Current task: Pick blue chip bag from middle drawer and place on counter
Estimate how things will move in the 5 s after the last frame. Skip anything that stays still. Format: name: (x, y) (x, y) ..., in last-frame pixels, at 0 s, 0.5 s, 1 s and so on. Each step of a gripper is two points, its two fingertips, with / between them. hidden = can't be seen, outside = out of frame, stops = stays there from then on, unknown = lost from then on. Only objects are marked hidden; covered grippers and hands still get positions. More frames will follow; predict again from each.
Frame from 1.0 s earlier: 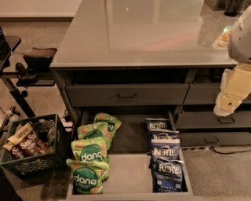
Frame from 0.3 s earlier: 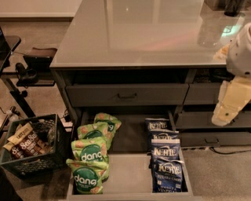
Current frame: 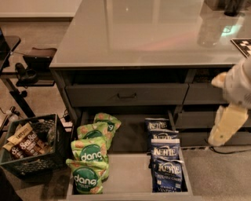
robot gripper with yellow fingers: (213, 83)/(213, 143) (206, 111)/(206, 165) (202, 122)/(202, 172) (198, 128)/(198, 175) (191, 135)/(191, 180) (185, 142)/(184, 184) (179, 145)/(179, 187) (174, 147)/(174, 189) (171, 146)/(171, 189) (169, 149)/(168, 189) (165, 152)/(165, 188)

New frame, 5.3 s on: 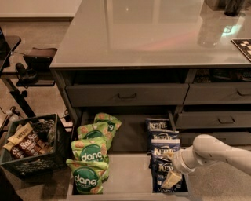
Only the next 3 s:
blue Kettle chip bag: (168, 177) (168, 177) (167, 177) (167, 174) (167, 171) (166, 157) (164, 143)
robot gripper with yellow fingers: (163, 155)/(163, 187) (163, 160)/(161, 178) (164, 163)/(162, 175) (165, 160)/(163, 171) (166, 156)/(164, 167) (167, 143)/(165, 155) (166, 129)/(164, 140)

